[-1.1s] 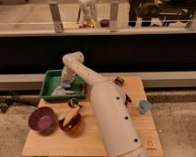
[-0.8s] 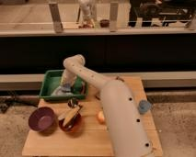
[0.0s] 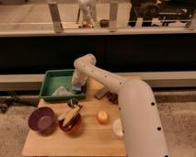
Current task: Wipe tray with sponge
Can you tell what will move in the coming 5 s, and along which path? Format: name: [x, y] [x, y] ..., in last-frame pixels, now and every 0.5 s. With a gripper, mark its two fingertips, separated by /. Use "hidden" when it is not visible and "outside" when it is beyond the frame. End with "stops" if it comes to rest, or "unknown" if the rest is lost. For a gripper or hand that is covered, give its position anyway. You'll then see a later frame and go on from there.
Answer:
blue sponge: [77, 88] [77, 82] [67, 83] [66, 91] stops
robot's right gripper: [78, 82]/[77, 82] [77, 77]/[76, 77] [67, 79]/[66, 79] [66, 86]/[65, 86] stops

